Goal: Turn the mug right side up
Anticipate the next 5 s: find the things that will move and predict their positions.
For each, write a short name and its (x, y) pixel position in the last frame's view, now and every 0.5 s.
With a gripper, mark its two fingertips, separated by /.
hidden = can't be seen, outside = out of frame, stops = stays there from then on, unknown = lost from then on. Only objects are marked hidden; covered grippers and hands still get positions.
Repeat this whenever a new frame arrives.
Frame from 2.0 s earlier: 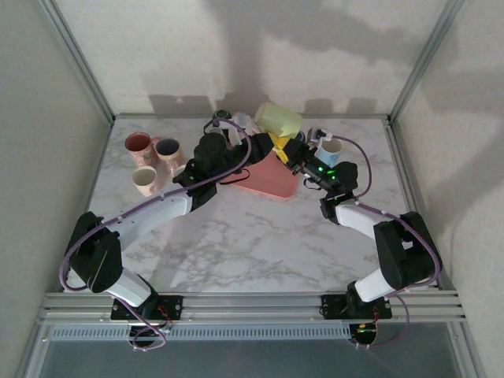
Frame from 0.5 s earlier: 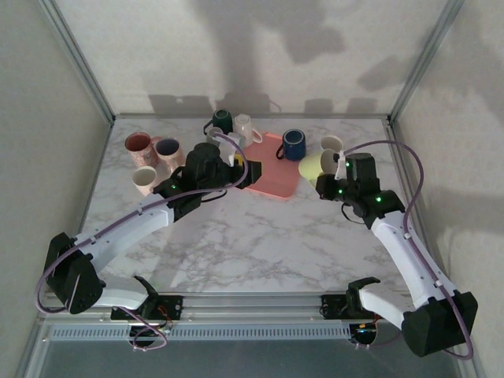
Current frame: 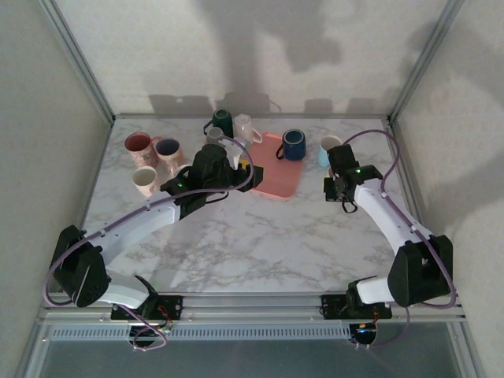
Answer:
robot's left gripper: (247, 163)/(262, 168) (247, 166)/(261, 171) (246, 168)/(261, 173) (246, 168)/(261, 174) (258, 165)/(270, 176) (267, 150)/(276, 161) (275, 148)/(283, 157) (280, 148)/(286, 155) (284, 152)/(286, 154) (285, 154)/(287, 156) (281, 161)/(283, 163)
robot's right gripper: (336, 193)/(340, 193) (338, 191)/(342, 191) (335, 191)/(340, 191) (332, 183)/(345, 184) (334, 180)/(348, 183) (327, 178)/(339, 181) (324, 175)/(335, 180) stops

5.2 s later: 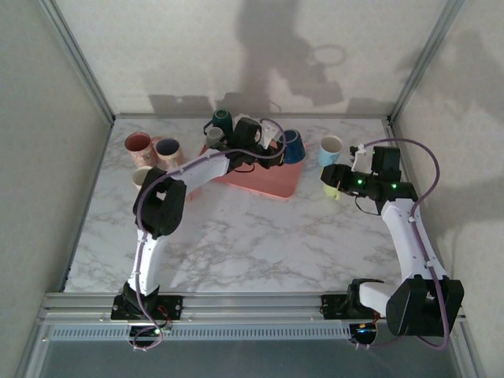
dark blue mug: (292, 147) (286, 131) (281, 118) (284, 124) (287, 124) (284, 121) (284, 121) (289, 126) (291, 134) (303, 140) (318, 145)
robot's left gripper: (281, 155)/(283, 156) (278, 138)/(280, 138) (274, 132)/(275, 132) (277, 138)/(278, 137) (280, 138)/(281, 138) (280, 137)/(281, 137) (279, 136)/(280, 136) (281, 142)/(285, 143) (280, 149)/(286, 151) (275, 152)/(284, 155) (268, 157)/(279, 163)
robot's right gripper: (321, 174)/(330, 179) (315, 170)/(321, 175) (311, 165)/(313, 170) (295, 156)/(295, 160) (282, 149)/(281, 155) (284, 140)/(282, 145) (283, 142)/(283, 142) (290, 147)/(291, 148) (294, 155)/(295, 156) (298, 160)/(299, 161) (315, 163)/(316, 163)

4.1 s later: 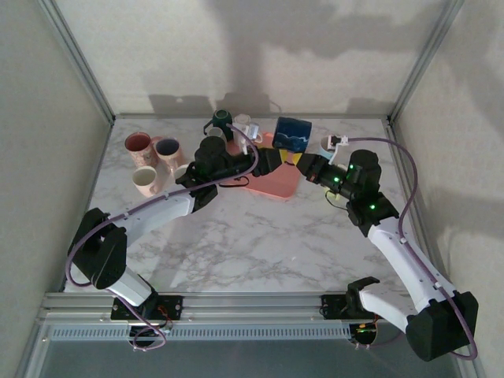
dark blue mug: (291, 136) (306, 141) (321, 146) (336, 150) (351, 154) (359, 157) (356, 154) (352, 152) (354, 152) stops
robot's left gripper: (279, 151)/(286, 153) (273, 151)/(282, 154) (267, 159)/(278, 165) (265, 163)/(276, 170) (264, 167)/(275, 174) (265, 174)/(275, 181) (266, 175)/(277, 183) (267, 175)/(278, 183) (270, 172)/(280, 180) (264, 165)/(277, 171) (229, 151)/(245, 150)
robot's right gripper: (294, 157)/(295, 158) (301, 162)/(302, 162) (320, 164)/(321, 164) (342, 168)/(343, 169) (363, 167)/(365, 167) (367, 167)/(369, 167) (365, 164)/(367, 163) (361, 161)/(362, 161) (358, 158)/(368, 156) (354, 156)/(369, 158) (327, 167)/(339, 172)

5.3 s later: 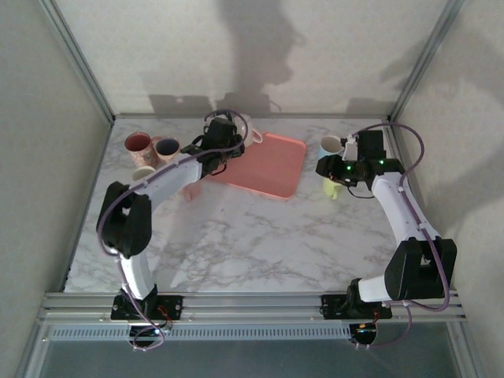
robot's left gripper: (223, 146)/(237, 142) (216, 143)/(228, 140) (217, 143)/(227, 140) (222, 149)/(234, 144) (228, 152)/(239, 147) (226, 155)/(234, 152) (216, 163)/(223, 160) (213, 155)/(224, 153) (215, 154)/(222, 152) stops
robot's right gripper: (318, 169)/(329, 174) (314, 164)/(326, 170) (313, 160)/(325, 165) (313, 161)/(325, 166) (312, 161)/(325, 166) (314, 159)/(326, 165) (316, 157)/(328, 163) stops

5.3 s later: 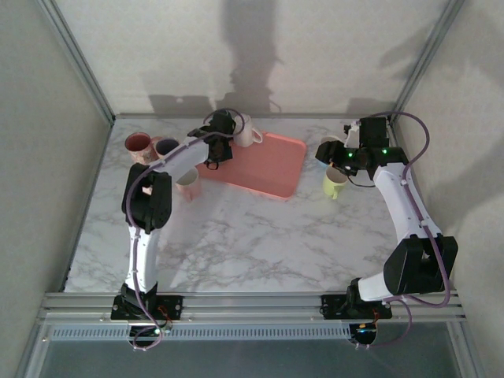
grey mug: hidden (233, 136) (245, 132) (261, 128) (276, 123) (278, 122) (276, 123) (277, 125) (282, 132) (295, 155) (310, 184)
robot's left gripper: (217, 155)/(220, 154) (225, 145)/(228, 144) (244, 144)/(246, 143) (263, 137)/(264, 135) (274, 136)/(275, 134) (276, 136)/(277, 134) (275, 137)/(276, 135) (274, 141)/(278, 134) (262, 150)/(270, 143) (250, 158)/(261, 155) (248, 161)/(258, 159)
robot's right gripper: (318, 156)/(329, 162) (311, 158)/(321, 166) (306, 155)/(312, 164) (296, 151)/(299, 160) (286, 142)/(286, 151) (280, 137)/(279, 144) (278, 136)/(277, 140) (278, 139)/(277, 142) (284, 146)/(285, 148) (298, 170)/(300, 172) (316, 200)/(320, 200)

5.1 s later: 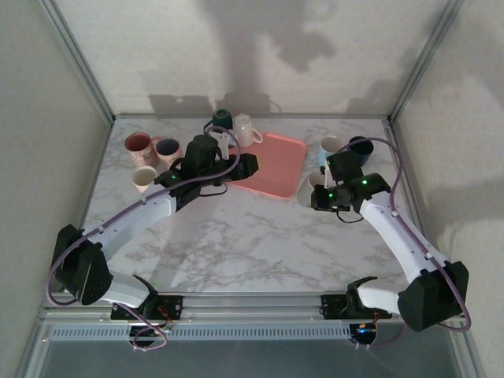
robot's left gripper: (248, 163)/(258, 162) (249, 176)/(259, 175) (249, 182)/(259, 181) (248, 185)/(259, 185) (244, 185)/(256, 184) (226, 165)/(238, 162) (231, 137)/(242, 131) (248, 135)/(258, 128) (248, 140)/(260, 131) (253, 142)/(265, 131) (242, 152)/(254, 141)
robot's right gripper: (315, 203)/(319, 203) (310, 205)/(314, 204) (308, 203)/(312, 203) (305, 203)/(311, 202) (302, 201)/(316, 200) (290, 185)/(304, 185) (288, 173)/(301, 176) (294, 163)/(306, 169) stops

